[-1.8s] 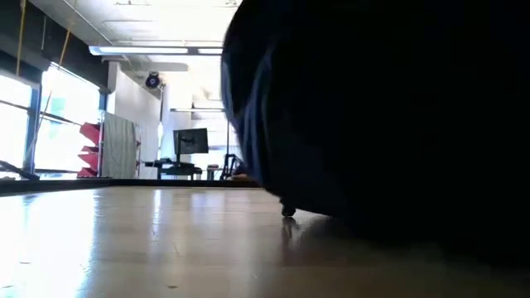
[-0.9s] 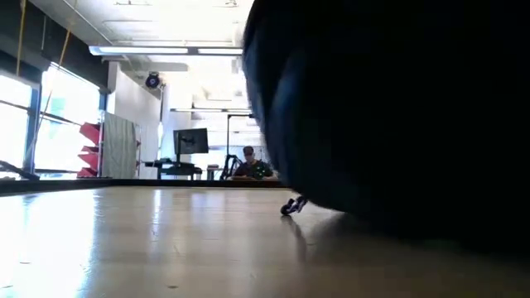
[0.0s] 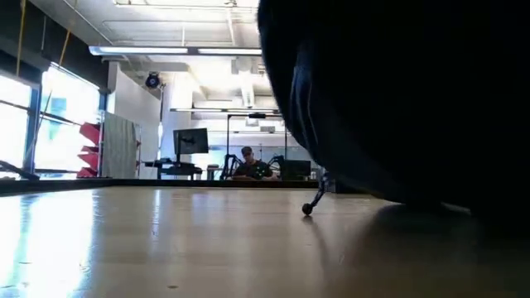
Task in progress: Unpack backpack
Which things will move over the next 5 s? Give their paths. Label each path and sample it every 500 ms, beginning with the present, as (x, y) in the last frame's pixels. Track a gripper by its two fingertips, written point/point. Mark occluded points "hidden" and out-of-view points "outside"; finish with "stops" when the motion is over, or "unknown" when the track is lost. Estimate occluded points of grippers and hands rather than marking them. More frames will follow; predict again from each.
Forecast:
dark blue backpack: (410, 99) (393, 106) (389, 106) (389, 106) (389, 106) (397, 106) (404, 108) (403, 109) (400, 112) (397, 117) (394, 122)

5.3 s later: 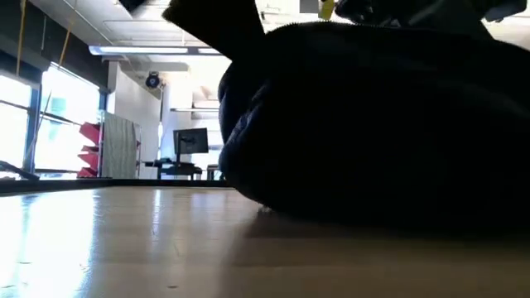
dark blue backpack: (381, 128) (377, 145) (397, 141) (400, 142) (402, 144) (402, 145) (399, 138) (382, 151) (369, 162) stops
white mesh pouch with grey trim: hidden (344, 79) (369, 66) hidden hidden (373, 84) hidden hidden hidden hidden hidden
left gripper: (269, 79)/(277, 74) (296, 103)/(305, 99) outside outside (330, 129)/(351, 125) (339, 117)/(360, 113) (340, 103)/(360, 99) outside outside outside outside
right gripper: (472, 95)/(489, 95) (455, 95)/(472, 95) (480, 99)/(497, 99) (488, 102)/(505, 102) (493, 107)/(509, 107) (493, 108)/(509, 108) outside outside outside outside outside

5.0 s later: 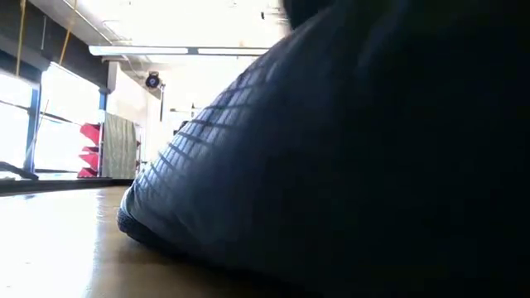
dark blue backpack: (369, 161) (352, 147) (362, 151) (371, 155) (366, 168) (341, 172) (329, 166) (340, 166) (356, 166) (364, 167) (395, 145)
white mesh pouch with grey trim: hidden hidden hidden hidden (388, 67) (299, 80) (283, 79) (288, 95) (294, 116) (306, 116) (317, 126)
left gripper: outside outside outside outside outside outside outside outside (369, 137)/(377, 132) (393, 132)/(402, 128) (404, 163)/(412, 159)
right gripper: outside outside outside outside outside (457, 128)/(468, 131) (454, 131)/(464, 133) (463, 139)/(473, 140) (475, 142)/(518, 131) (505, 153)/(526, 149) outside

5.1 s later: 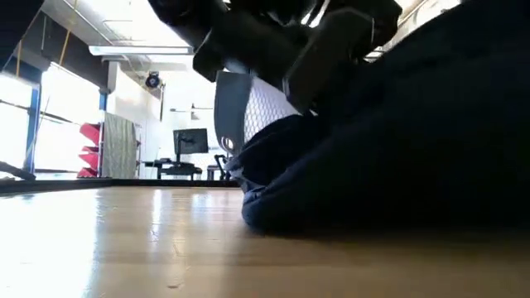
dark blue backpack: (402, 141) (364, 137) (377, 124) (380, 124) (388, 123) (393, 125) (393, 127) (391, 120) (393, 112) (402, 112) (402, 112)
white mesh pouch with grey trim: (319, 128) (277, 103) (286, 66) (286, 66) (298, 61) (314, 53) (323, 46) hidden hidden hidden hidden
left gripper: (406, 170)/(414, 166) (385, 116)/(393, 112) outside (195, 169)/(217, 152) (223, 159)/(238, 147) (247, 142)/(257, 133) (255, 121)/(264, 112) (255, 91)/(263, 82) (279, 38)/(283, 32) (273, 60)/(278, 50) (273, 55)/(277, 46)

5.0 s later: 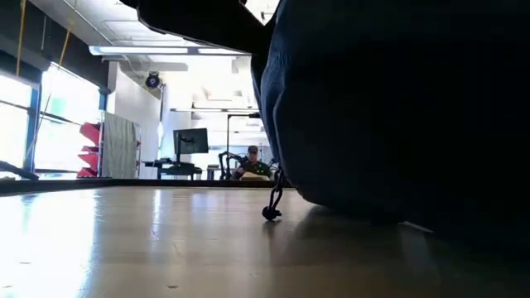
dark blue backpack: (402, 112) (402, 113) (402, 115) (397, 126) (388, 142) (388, 154) (393, 161) (390, 158) (379, 154) stops
left gripper: (273, 55)/(277, 46) (272, 56)/(277, 48) (270, 57)/(277, 50) (248, 48)/(256, 42) (214, 32)/(219, 27) (233, 78)/(241, 72) (290, 166)/(302, 157) (279, 183)/(295, 175) (248, 147)/(264, 140) (188, 36)/(197, 28) (219, 65)/(241, 59)
right gripper: outside outside outside outside (406, 91)/(431, 91) (404, 116)/(432, 116) (402, 157)/(435, 157) (426, 130)/(452, 130) (417, 118)/(442, 118) stops

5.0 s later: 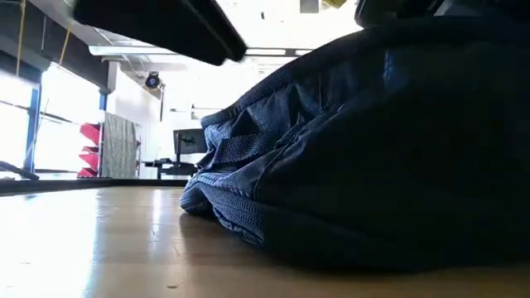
dark blue backpack: (381, 153) (381, 145) (385, 112) (378, 116) (370, 119) (360, 120) (364, 115) (364, 119) (354, 118) (354, 132) (356, 145)
left gripper: (219, 65)/(241, 59) (247, 112)/(259, 103) (277, 17)/(288, 10) (262, 25)/(273, 17) (247, 33)/(258, 25) (244, 21)/(255, 13) outside outside outside (236, 39)/(247, 30) (230, 78)/(243, 66)

